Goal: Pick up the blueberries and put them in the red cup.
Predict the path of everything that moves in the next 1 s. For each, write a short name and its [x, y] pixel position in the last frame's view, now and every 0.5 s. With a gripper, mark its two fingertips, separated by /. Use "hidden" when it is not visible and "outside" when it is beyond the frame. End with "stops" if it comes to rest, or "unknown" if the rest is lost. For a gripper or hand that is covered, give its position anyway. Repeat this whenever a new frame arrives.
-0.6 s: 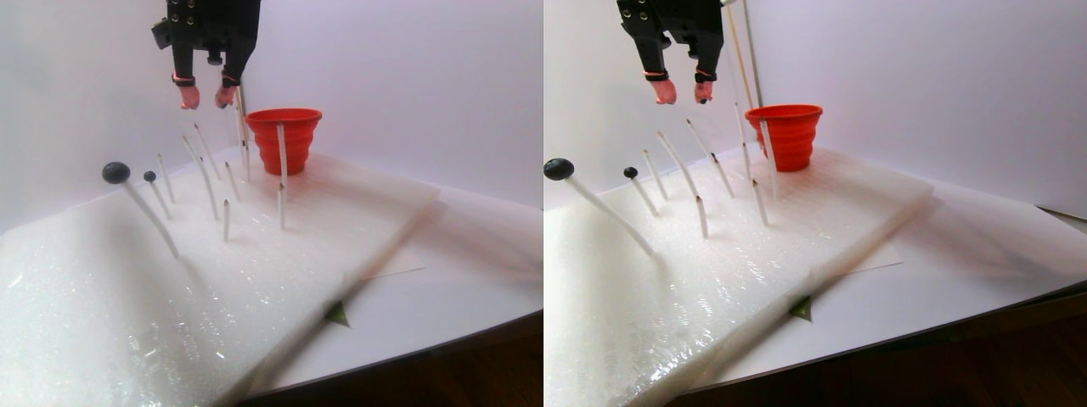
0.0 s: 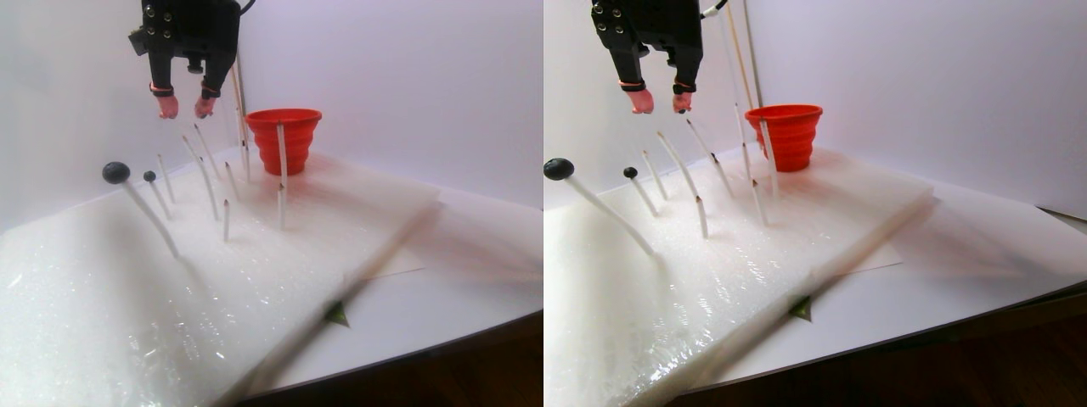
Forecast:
black gripper with pink fingertips: [170, 117]/[202, 115] [161, 142]/[192, 141] [144, 161]/[178, 158]

